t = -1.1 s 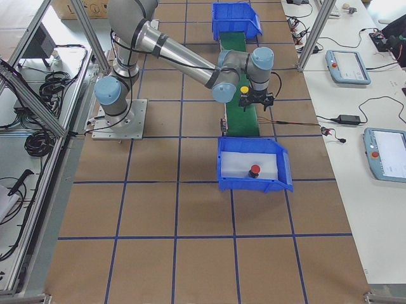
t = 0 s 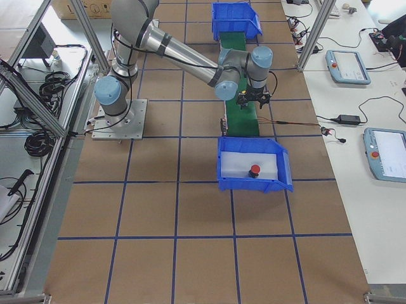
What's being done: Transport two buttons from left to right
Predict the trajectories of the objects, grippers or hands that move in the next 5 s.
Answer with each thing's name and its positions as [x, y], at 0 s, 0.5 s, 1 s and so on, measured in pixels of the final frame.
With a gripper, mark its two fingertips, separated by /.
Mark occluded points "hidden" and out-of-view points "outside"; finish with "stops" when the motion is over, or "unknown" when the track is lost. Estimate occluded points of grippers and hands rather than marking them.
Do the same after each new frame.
yellow push button: [244, 99] [245, 102] [245, 104] [246, 106] [246, 109] [245, 128] [245, 148] [242, 159] [240, 162] stops
robot's right gripper: [242, 108]/[260, 108] [240, 106]/[258, 106] [237, 107]/[254, 107] [237, 107]/[254, 107] [242, 109]/[250, 109] [251, 113]/[258, 113] [243, 148]/[251, 148] [237, 162]/[244, 162] [234, 163]/[247, 163] [235, 154]/[255, 154] [237, 100]/[259, 102]

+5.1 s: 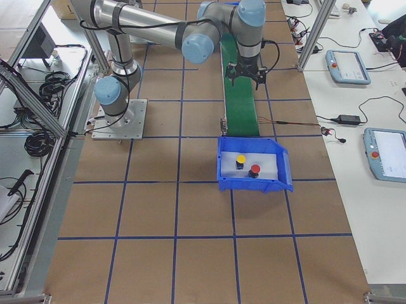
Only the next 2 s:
robot's right gripper: [235, 86]/[257, 90] [229, 57]/[242, 69] [230, 49]/[235, 62] [231, 45]/[235, 58] [231, 45]/[235, 58]

